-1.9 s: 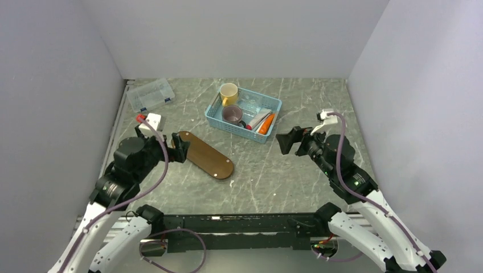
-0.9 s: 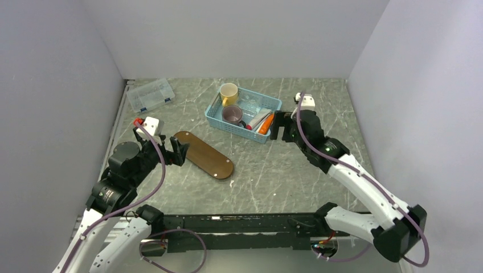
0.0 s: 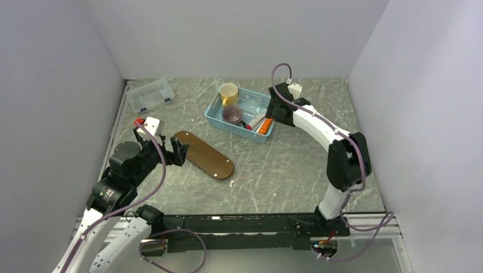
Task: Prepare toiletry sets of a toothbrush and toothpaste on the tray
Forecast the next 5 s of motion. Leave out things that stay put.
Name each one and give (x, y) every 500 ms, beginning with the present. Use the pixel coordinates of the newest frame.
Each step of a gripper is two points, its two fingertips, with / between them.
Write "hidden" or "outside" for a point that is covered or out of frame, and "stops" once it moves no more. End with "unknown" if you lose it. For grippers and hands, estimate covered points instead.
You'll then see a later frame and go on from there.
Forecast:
yellow mug: (229, 94) (229, 94) (229, 94) (227, 98) (224, 103) (223, 106) stops
mauve mug: (233, 115) (233, 115) (233, 115) (235, 119) (236, 122) stops
robot's right gripper: (272, 116)/(288, 122) (271, 116)/(282, 120) (274, 119)/(277, 120) (274, 119)/(277, 120) (276, 117)/(278, 117) (275, 117)/(277, 117) (271, 117)/(280, 116) (268, 105)/(282, 104) (249, 141)/(264, 140) (240, 166)/(252, 169) (228, 167)/(237, 174)

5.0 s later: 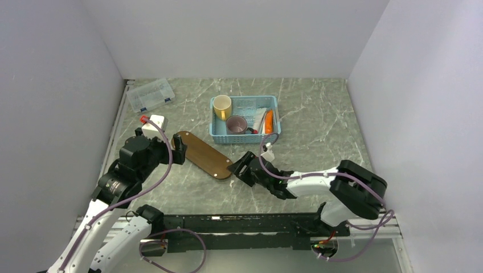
brown oval wooden tray: (205, 155) (205, 155) (205, 155) (206, 155) (212, 159) (221, 166) (230, 171) (232, 173) stops
robot's left gripper: (162, 141)/(186, 145) (162, 141)/(186, 145) (163, 141)/(186, 145) (163, 141)/(187, 145) (163, 141)/(187, 145) (164, 141)/(188, 146) (174, 145)/(196, 149) (179, 149)/(199, 152) (185, 155)/(204, 153) (189, 159)/(208, 156) (198, 158)/(216, 157)
robot's right gripper: (227, 168)/(236, 174) (223, 172)/(228, 178) (224, 172)/(227, 176) (225, 173)/(226, 174) (234, 175)/(235, 176) (248, 181)/(250, 182) (262, 186)/(263, 187) (263, 186)/(267, 188) (269, 184)/(279, 188) (273, 181)/(284, 184) (272, 182)/(283, 185)

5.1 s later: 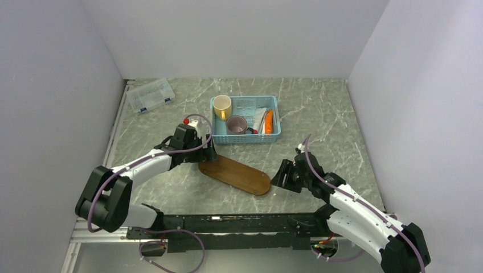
brown oval wooden tray: (234, 173) (236, 174) (238, 174) (243, 175) (245, 175) (245, 174) stops
robot's left gripper: (199, 158)/(217, 156) (203, 159)/(220, 159) (202, 165)/(219, 165) (206, 167)/(222, 169) (210, 173)/(225, 177) (210, 180)/(225, 185) (197, 167)/(217, 172) (206, 163)/(225, 168) (209, 164)/(227, 168) (205, 167)/(224, 172) (204, 169)/(222, 173)
robot's right gripper: (271, 182)/(282, 186) (264, 186)/(275, 190) (264, 184)/(275, 189) (264, 183)/(275, 187) (271, 178)/(282, 182) (271, 175)/(283, 178) (273, 169)/(286, 171) (274, 181)/(288, 185) (267, 181)/(280, 185) (265, 178)/(279, 182) (265, 176)/(278, 179)

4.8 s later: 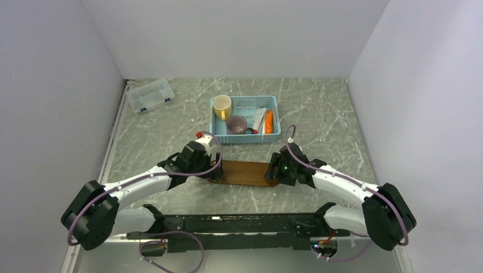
robot's left gripper: (205, 168)/(223, 172) (202, 170)/(220, 174) (195, 170)/(215, 173) (187, 149)/(209, 152) (172, 149)/(195, 155) (172, 157)/(194, 165) stops
robot's right gripper: (265, 176)/(279, 181) (263, 174)/(277, 178) (268, 172)/(283, 175) (270, 143)/(287, 145) (253, 117)/(266, 117) (241, 111)/(252, 111) (238, 110)/(248, 111) (242, 112)/(250, 113) (242, 110)/(249, 111) stops

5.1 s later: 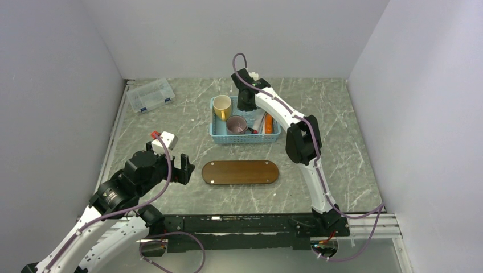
clear toothbrush holder: (246, 112) (248, 107) (250, 100) (248, 104) (242, 128) (244, 151) (243, 162) (242, 171) stops
robot's right gripper: (244, 110)/(246, 111) (247, 104)/(249, 104) (250, 94)/(252, 94) (249, 95)/(250, 96) (242, 121)/(244, 121) (244, 144)/(246, 144) (245, 161)/(247, 161) (241, 166)/(243, 166) stops

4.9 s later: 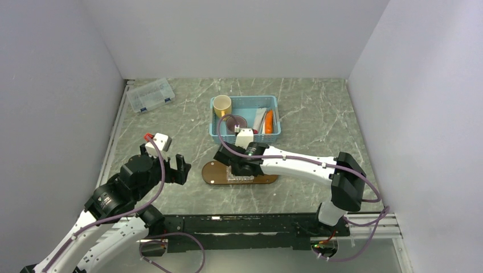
robot's right gripper: (240, 168)/(241, 168) (240, 169)/(242, 169) (241, 169)/(244, 169) (237, 165)/(244, 165) (236, 149)/(245, 149) (245, 127)/(254, 127) (242, 121)/(252, 118) (240, 122)/(248, 118) (237, 121)/(243, 119) (240, 121)/(240, 120) (244, 117)/(245, 117)

